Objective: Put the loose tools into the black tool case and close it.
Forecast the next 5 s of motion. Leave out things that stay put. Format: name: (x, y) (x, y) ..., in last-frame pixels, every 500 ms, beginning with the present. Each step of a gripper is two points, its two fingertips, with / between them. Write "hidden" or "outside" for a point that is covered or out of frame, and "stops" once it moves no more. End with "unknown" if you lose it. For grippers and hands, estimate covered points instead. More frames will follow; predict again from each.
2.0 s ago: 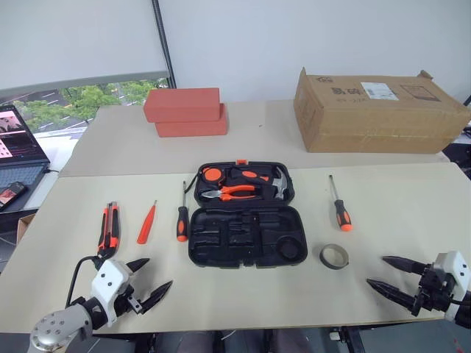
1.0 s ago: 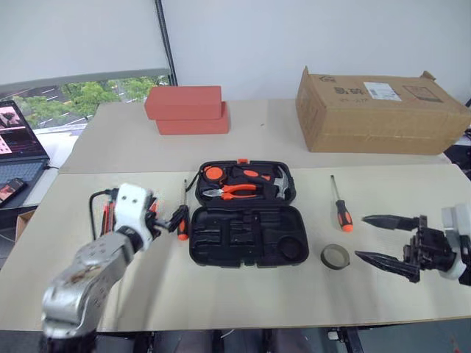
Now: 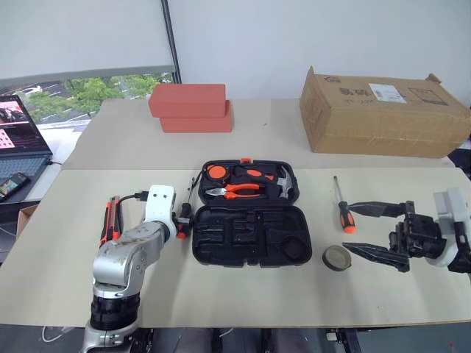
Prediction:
black and orange screwdriver: (185, 213) (177, 210) (209, 210) (237, 210) (238, 217) (236, 216) (234, 215) (231, 215) stops
black and orange screwdriver: (344, 209) (344, 209) (346, 209) (346, 209) (341, 207) (341, 207) (341, 207) (338, 207) (337, 207) (338, 202) (326, 184)
orange and black utility knife: (111, 224) (111, 224) (111, 224) (111, 224) (108, 225) (108, 226) (108, 227) (107, 228) (104, 229) hidden (102, 232)
roll of black tape: (337, 258) (337, 258) (337, 258) (337, 258) (334, 257) (333, 256) (332, 256) (332, 256) (332, 256) (331, 256) (328, 254)
left gripper: (179, 218)/(188, 219) (171, 213)/(179, 215) (203, 209)/(207, 213) (229, 207)/(229, 213) (227, 214)/(227, 220) (233, 213)/(233, 218) (238, 212)/(239, 216) (242, 209)/(244, 214) (237, 197)/(245, 213) (225, 188)/(229, 225) (209, 187)/(216, 223)
right gripper: (346, 207)/(341, 244) (347, 207)/(341, 243) (355, 205)/(350, 240) (362, 204)/(355, 239) (362, 204)/(354, 238) (362, 203)/(353, 237) (361, 202)/(352, 235) (360, 200)/(349, 231) (357, 195)/(335, 215) (346, 197)/(332, 212) (333, 190)/(328, 198)

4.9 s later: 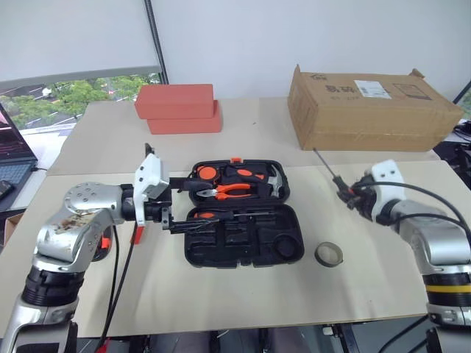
black and orange screwdriver: (338, 179) (280, 205) (256, 220) (254, 224) stops
orange voltage tester pen: (141, 224) (141, 224) (141, 224) hidden hidden (141, 224) (141, 222) (142, 220) (185, 191) (219, 216) (227, 228)
left gripper: (213, 185)/(219, 221) (189, 195)/(201, 230) (180, 199)/(196, 233) (185, 201)/(201, 236) (185, 201)/(199, 234) (173, 198)/(194, 227) (137, 216)/(165, 221) (136, 223)/(150, 224) (179, 194)/(184, 200) (210, 213)/(212, 222) (219, 225)/(219, 233)
right gripper: (344, 186)/(338, 193) (290, 203)/(290, 215) (266, 205)/(270, 229) (252, 171)/(249, 200) (249, 218)/(248, 222) (249, 215)/(248, 220) (260, 187)/(258, 215) (265, 180)/(262, 215) (278, 180)/(274, 212) (287, 186)/(281, 219) (293, 189)/(286, 222)

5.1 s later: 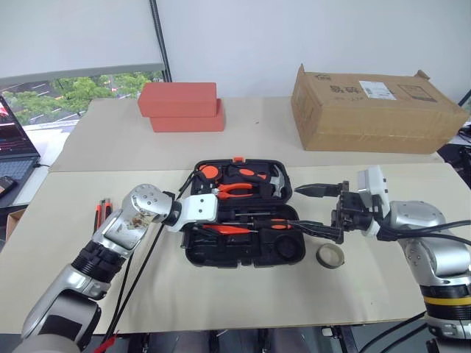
orange voltage tester pen: (227, 229) (224, 229) (219, 229) (219, 229) (219, 229) (219, 230) (219, 230) (215, 230) stops
orange and black utility knife: (103, 229) (103, 229) (103, 229) (103, 229) (103, 229) (103, 229) (103, 229) (103, 229) (103, 229) (103, 229) (134, 230)
left gripper: (219, 226)/(220, 235) (216, 226)/(216, 235) (211, 225)/(211, 234) (211, 225)/(211, 234) (234, 212)/(234, 218) (233, 213)/(234, 218) (225, 222)/(227, 226) (220, 214)/(221, 218) (171, 202)/(181, 204) (106, 221)/(130, 220) (125, 229)/(143, 233)
right gripper: (294, 190)/(287, 222) (293, 187)/(286, 219) (293, 187)/(286, 219) (293, 187)/(286, 220) (293, 187)/(286, 220) (295, 190)/(289, 222) (295, 190)/(289, 223) (295, 190)/(289, 222) (281, 184)/(277, 217) (263, 180)/(263, 215) (267, 186)/(269, 221)

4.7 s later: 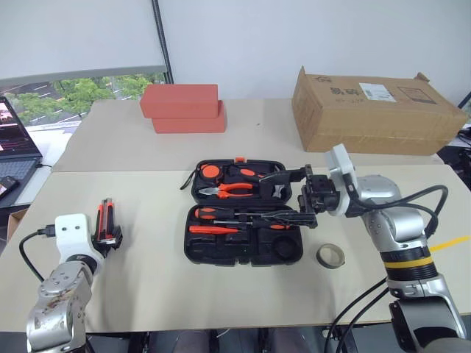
orange and black utility knife: (105, 227) (154, 231) (204, 236) (235, 244) (235, 247) (235, 250) stops
left gripper: (96, 228)/(119, 227) (144, 230)/(159, 236) (191, 232)/(198, 245) (222, 237)/(223, 255) (223, 238)/(225, 257) (229, 236)/(230, 253) (244, 233)/(242, 243) (248, 244)/(246, 249) (249, 243)/(247, 248) (249, 236)/(246, 250) (249, 226)/(243, 260)
right gripper: (258, 180)/(261, 215) (274, 190)/(274, 225) (289, 200)/(288, 235) (302, 207)/(300, 242) (302, 205)/(299, 240) (302, 202)/(298, 238) (300, 201)/(297, 236) (300, 202)/(297, 237) (304, 205)/(299, 239) (315, 222)/(311, 257) (329, 246)/(326, 277)

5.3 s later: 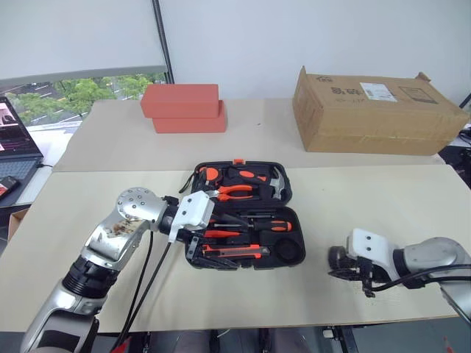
black and orange screwdriver: (230, 216) (230, 216) (230, 216) (230, 216) (229, 217) (225, 218) (222, 217) (220, 217) (222, 214) (225, 199) (225, 199)
black and orange screwdriver: (258, 226) (258, 226) (258, 226) (258, 226) (256, 226) (253, 226) (251, 225) (248, 224) (250, 220) (250, 204) (248, 205)
orange voltage tester pen: (216, 233) (216, 233) (216, 233) (216, 233) (214, 234) (210, 235) (208, 236) (206, 236) (210, 232) (213, 216) (210, 215)
orange and black utility knife: (235, 252) (235, 252) (235, 252) (235, 252) (234, 253) (231, 254) (229, 254) (227, 254) (231, 249) (232, 233) (230, 232)
roll of black tape: (339, 258) (318, 244) (290, 242) (287, 249) (286, 249) (284, 250) (282, 248) (279, 247) (282, 240) (282, 224) (279, 225)
black plastic tool case: (244, 216) (244, 216) (244, 216) (244, 216) (242, 217) (240, 217) (237, 216) (235, 216) (236, 210) (238, 189) (236, 185)
left gripper: (249, 224)/(239, 266) (244, 222)/(237, 263) (236, 218)/(235, 259) (216, 203)/(222, 237) (187, 182)/(202, 198) (184, 186)/(199, 192) (186, 185)/(195, 190) (187, 185)/(191, 189) (185, 180)/(188, 184) (186, 162)/(188, 166) (182, 162)/(184, 166)
right gripper: (333, 251)/(328, 274) (314, 238)/(309, 258) (287, 235)/(288, 263) (288, 218)/(288, 248) (284, 186)/(275, 201) (271, 188)/(270, 191) (272, 187)/(271, 190) (274, 186)/(273, 189) (276, 179)/(275, 183) (280, 164)/(279, 168) (283, 167)/(283, 171)

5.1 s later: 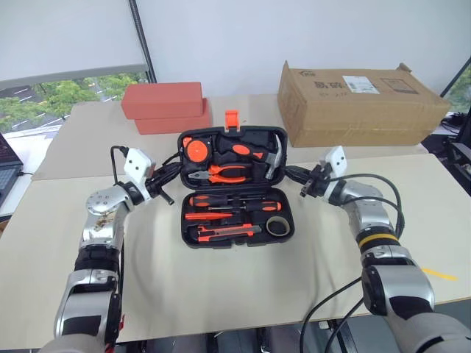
black plastic tool case: (235, 185) (240, 201) (243, 215) (242, 209) (241, 201) (240, 194) stops
left gripper: (181, 163)/(183, 168) (175, 185)/(179, 199) (173, 189)/(183, 213) (190, 160)/(202, 182) (211, 170)/(220, 189) (233, 179)/(238, 197) (237, 181)/(242, 199) stops
right gripper: (284, 168)/(283, 173) (299, 189)/(296, 199) (299, 224)/(295, 244) (273, 236)/(269, 256) (268, 227)/(260, 240) (263, 217)/(251, 224) (262, 212)/(251, 216) (261, 208)/(250, 211) (258, 209)/(247, 213) (266, 213)/(257, 219) (259, 206)/(251, 213)

